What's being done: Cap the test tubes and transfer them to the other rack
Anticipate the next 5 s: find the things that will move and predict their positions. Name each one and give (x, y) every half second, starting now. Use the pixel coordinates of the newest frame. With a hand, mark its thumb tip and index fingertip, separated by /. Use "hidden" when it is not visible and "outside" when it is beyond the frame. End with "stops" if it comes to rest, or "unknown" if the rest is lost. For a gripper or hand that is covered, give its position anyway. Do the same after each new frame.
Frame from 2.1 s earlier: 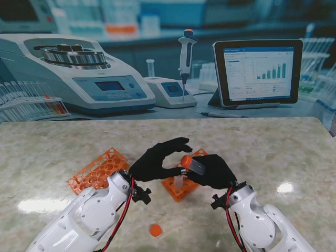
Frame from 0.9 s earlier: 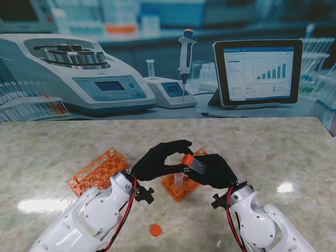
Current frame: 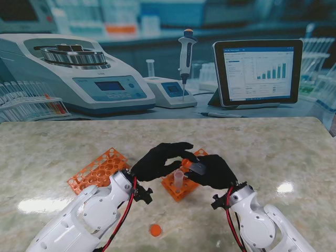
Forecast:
left black-gloved robot hand: (180, 163)/(198, 161) (179, 161)/(192, 154) (180, 163)/(189, 151) (184, 168)/(190, 153) (187, 169)/(191, 155) (186, 169)/(192, 155) (182, 168)/(195, 158) (181, 165)/(194, 161) (183, 166)/(193, 155) (186, 168)/(193, 151) (188, 169)/(193, 153)

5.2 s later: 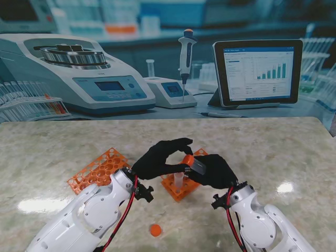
left black-gloved robot hand: (188, 169)/(192, 154) (187, 169)/(194, 155) (186, 170)/(195, 156) (185, 171)/(195, 159) (185, 171)/(193, 152) (186, 171)/(192, 151) (186, 171)/(192, 154) (187, 170)/(193, 156) (186, 171)/(195, 156) (180, 165)/(197, 160) (176, 161)/(194, 156)

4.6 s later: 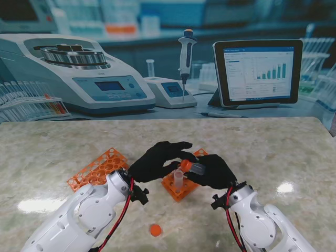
test tube with orange cap: (196, 169) (196, 168) (196, 168) (196, 168) (196, 168) (196, 169) (195, 169) (192, 167) (189, 165) (186, 166) (183, 166)
left black-gloved robot hand: (179, 164)/(197, 161) (177, 161)/(193, 155) (181, 163)/(191, 152) (191, 171)/(199, 157) (194, 173)/(203, 163) (195, 173)/(203, 169) (195, 172)/(202, 169) (191, 170)/(196, 165) (187, 167)/(190, 162) (184, 167)/(187, 162) (181, 166)/(184, 162)
right black-gloved robot hand: (184, 175)/(193, 159) (184, 175)/(192, 159) (184, 175)/(191, 159) (185, 176)/(192, 159) (186, 177)/(193, 159) (184, 178)/(193, 160) (182, 179)/(192, 161) (181, 177)/(190, 159) (181, 175)/(188, 157) (181, 176)/(186, 155) (181, 177)/(184, 153)

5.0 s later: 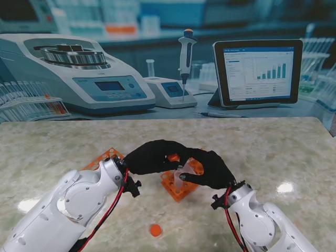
test tube with orange cap: (183, 166) (179, 168) (169, 166) (155, 164) (144, 163) (136, 162) (130, 160) (123, 160) (117, 160) (112, 160) (107, 161)
left black-gloved robot hand: (181, 166)/(184, 162) (178, 167)/(182, 163) (167, 166)/(171, 161) (154, 164)/(158, 158) (143, 162)/(146, 157) (135, 161)/(138, 157) (129, 159)/(132, 155) (123, 158)/(126, 154) (117, 158)/(119, 153) (112, 158)/(114, 154) (107, 159)/(109, 155)
right black-gloved robot hand: (181, 177)/(184, 153) (182, 174)/(183, 152) (181, 174)/(181, 153) (180, 174)/(179, 155) (178, 170)/(176, 153) (175, 157)/(172, 146) (172, 150)/(169, 141) (170, 148)/(168, 142) (169, 146)/(168, 143) (165, 145)/(164, 142) (159, 146)/(158, 142)

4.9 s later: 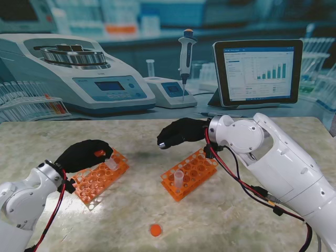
test tube with orange cap: (107, 161) (106, 161) (103, 161) (97, 162) (95, 160) (94, 159) (92, 160) (92, 160) (92, 161) (92, 164) (91, 167)
left black-gloved robot hand: (107, 159)/(110, 155) (106, 159)/(108, 154) (103, 160)/(106, 155) (98, 160)/(100, 156) (96, 158)/(98, 154) (95, 157)/(97, 152) (93, 158)/(95, 153) (93, 157)/(95, 153) (93, 158)/(96, 154) (93, 162)/(95, 157) (93, 166)/(96, 161)
right black-gloved robot hand: (160, 146)/(159, 142) (156, 144)/(154, 142) (158, 141)/(156, 139) (163, 139)/(161, 137) (167, 139)/(165, 137) (169, 140)/(167, 139) (171, 141)/(168, 140) stops

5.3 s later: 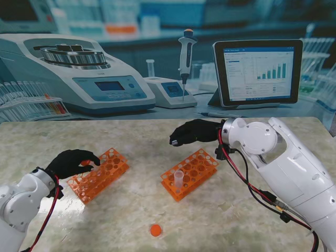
left black-gloved robot hand: (93, 169)/(99, 164) (98, 166)/(102, 157) (110, 161)/(115, 149) (130, 156)/(134, 143) (143, 156)/(147, 143) (148, 158)/(151, 146) (149, 159)/(152, 148) (149, 160)/(152, 149) stops
right black-gloved robot hand: (173, 143)/(171, 142) (175, 142)/(173, 141) (184, 145)/(180, 140) (195, 150)/(192, 141) (200, 154)/(198, 144) (197, 159)/(198, 148) (193, 164)/(194, 150) (190, 168)/(190, 152) (186, 173)/(185, 154) (183, 176)/(182, 157) (183, 179)/(183, 159)

